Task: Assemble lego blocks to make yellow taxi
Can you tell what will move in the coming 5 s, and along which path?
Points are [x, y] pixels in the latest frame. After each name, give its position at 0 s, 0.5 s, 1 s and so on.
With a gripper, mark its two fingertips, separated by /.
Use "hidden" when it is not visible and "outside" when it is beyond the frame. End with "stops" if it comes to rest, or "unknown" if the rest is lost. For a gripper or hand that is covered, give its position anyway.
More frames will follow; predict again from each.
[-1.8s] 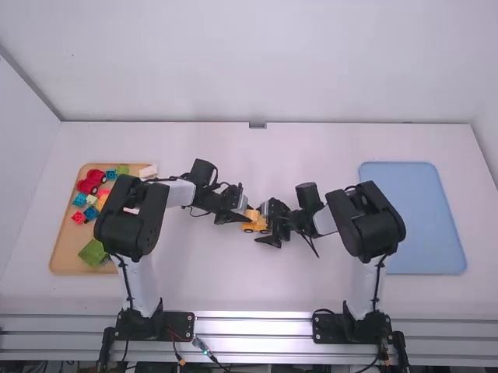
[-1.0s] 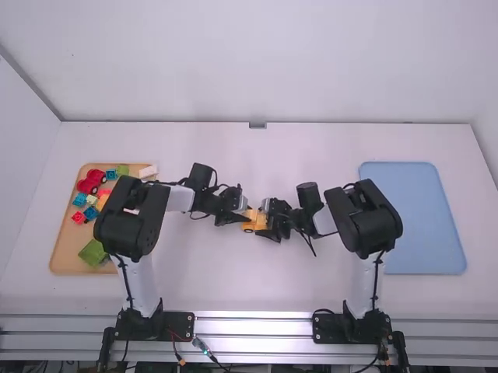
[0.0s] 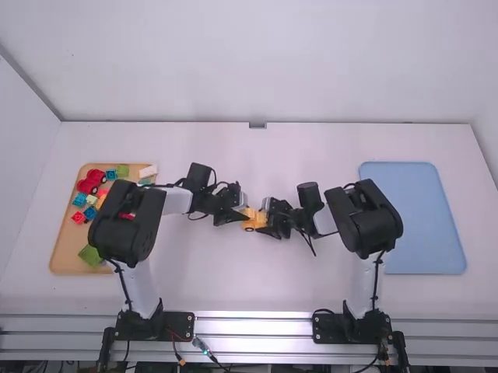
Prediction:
robot's left gripper: [249, 209]/[249, 217] [250, 212]/[250, 220] [251, 214]/[251, 222] [254, 211]/[254, 230] [253, 208]/[253, 216] [251, 213]/[251, 213] [251, 218]/[251, 218] [254, 216]/[254, 216] [251, 206]/[251, 206] [232, 167]/[240, 197] [202, 159]/[220, 181]
robot's right gripper: [257, 228]/[260, 212] [257, 228]/[260, 211] [256, 229]/[258, 213] [255, 229]/[258, 212] [255, 229]/[258, 212] [255, 229]/[258, 212] [255, 229]/[258, 212] [257, 227]/[260, 211] [255, 228]/[258, 211] [254, 233]/[259, 206] [261, 232]/[269, 205]

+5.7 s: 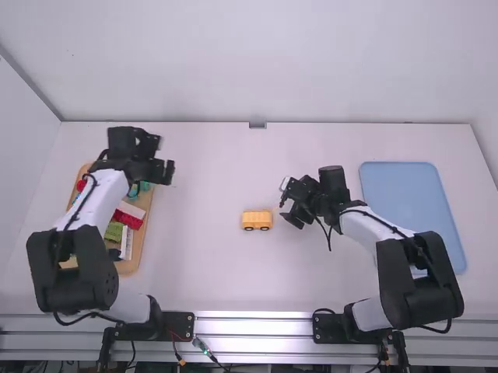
orange-yellow roof brick: hidden hidden [103, 203] [103, 203] [103, 203] [103, 203] [104, 203] [104, 203] [110, 199] [132, 181] [188, 206]
robot's left gripper: [143, 163]/[172, 170] [73, 181]/[107, 178] [92, 189]/[113, 195] [101, 197]/[116, 202] [98, 199]/[112, 203] [102, 200]/[110, 203] [99, 198]/[111, 201] [103, 201]/[113, 203] [104, 201]/[112, 202] [121, 182]/[129, 185] [194, 203]/[197, 211]
robot's right gripper: [281, 213]/[293, 185] [279, 206]/[292, 179] [279, 206]/[293, 179] [280, 204]/[294, 177] [281, 203]/[296, 176] stops

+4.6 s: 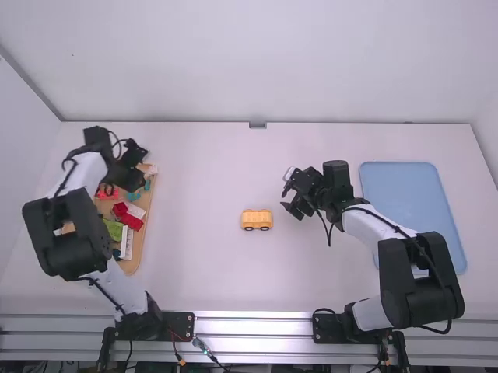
orange-yellow roof brick: [137, 178] [201, 213] [223, 219] stops
robot's left gripper: [136, 180]/[143, 184] [202, 209]/[204, 217] [224, 215]/[224, 223] [225, 216]/[225, 224] [225, 209]/[224, 231] [225, 203]/[225, 231] [224, 203]/[220, 231] [220, 196]/[220, 226] [223, 208]/[223, 235] [223, 208]/[223, 234] [224, 217]/[224, 226]

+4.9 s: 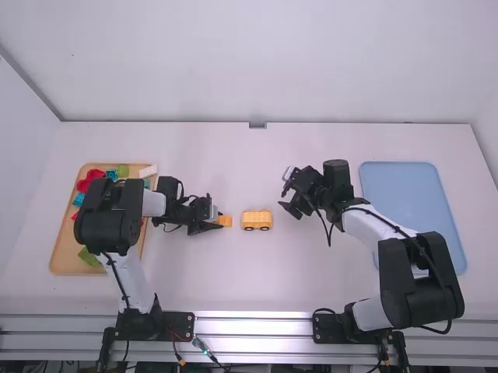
orange-yellow roof brick: [223, 221] [226, 220] [224, 213] [224, 206] [226, 207] [230, 206] [239, 208] [249, 209] [252, 209] stops
robot's left gripper: [223, 216]/[223, 226] [225, 216]/[225, 225] [225, 210]/[225, 218] [225, 202]/[225, 210] [227, 203]/[226, 211] [230, 203]/[229, 211] [243, 206]/[242, 214] [252, 207]/[252, 215] [250, 202]/[250, 210] stops
robot's right gripper: [279, 202]/[294, 175] [279, 205]/[293, 178] [269, 220]/[275, 191] [254, 229]/[258, 201] [258, 229]/[261, 203] [258, 227]/[260, 210] [258, 226]/[259, 209] [259, 224]/[260, 207] [258, 225]/[261, 206] [257, 226]/[259, 205] [261, 227]/[262, 205]

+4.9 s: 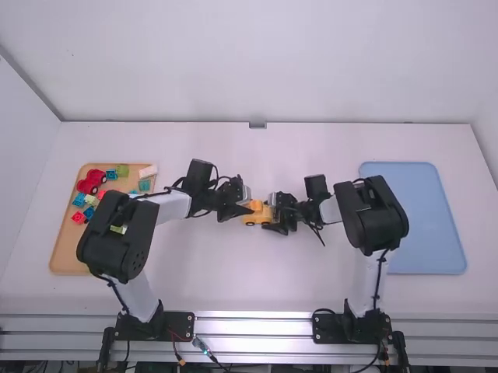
robot's left gripper: [252, 201]/[253, 210] [252, 202]/[253, 210] [254, 205]/[255, 213] [256, 204]/[256, 212] [256, 207]/[257, 215] [259, 206]/[259, 214] stops

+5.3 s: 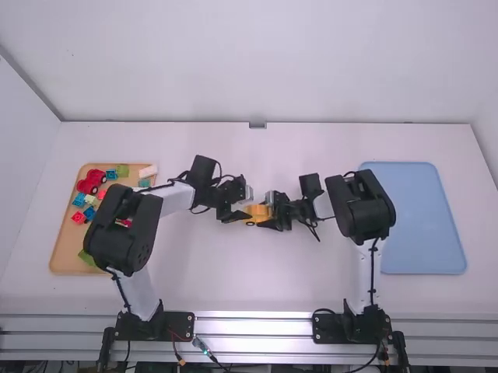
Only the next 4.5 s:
yellow wheeled car base: [258, 218] [261, 213] [333, 170] [390, 191] [405, 204] [404, 212] [404, 212] hidden hidden hidden
small yellow brick: [251, 214] [254, 208] [328, 166] [388, 186] [404, 193] hidden hidden hidden hidden hidden
orange-yellow roof brick: [258, 210] [260, 204] [333, 163] [393, 184] [407, 199] [406, 209] hidden hidden hidden hidden
robot's left gripper: [251, 197]/[252, 216] [198, 163]/[212, 185] [172, 159]/[195, 167] [165, 157]/[190, 160] [165, 163]/[190, 166] [169, 149]/[198, 157] [158, 126]/[195, 139] [140, 146]/[171, 150] [147, 181]/[164, 182] [158, 209]/[163, 210]
robot's right gripper: [257, 223]/[257, 208] [260, 219]/[261, 204] [326, 179]/[339, 168] [394, 193]/[412, 195] [389, 204]/[420, 211] [384, 179]/[420, 181] [357, 150]/[398, 146] [357, 144]/[392, 144] [369, 157]/[390, 157] [366, 192]/[372, 192]

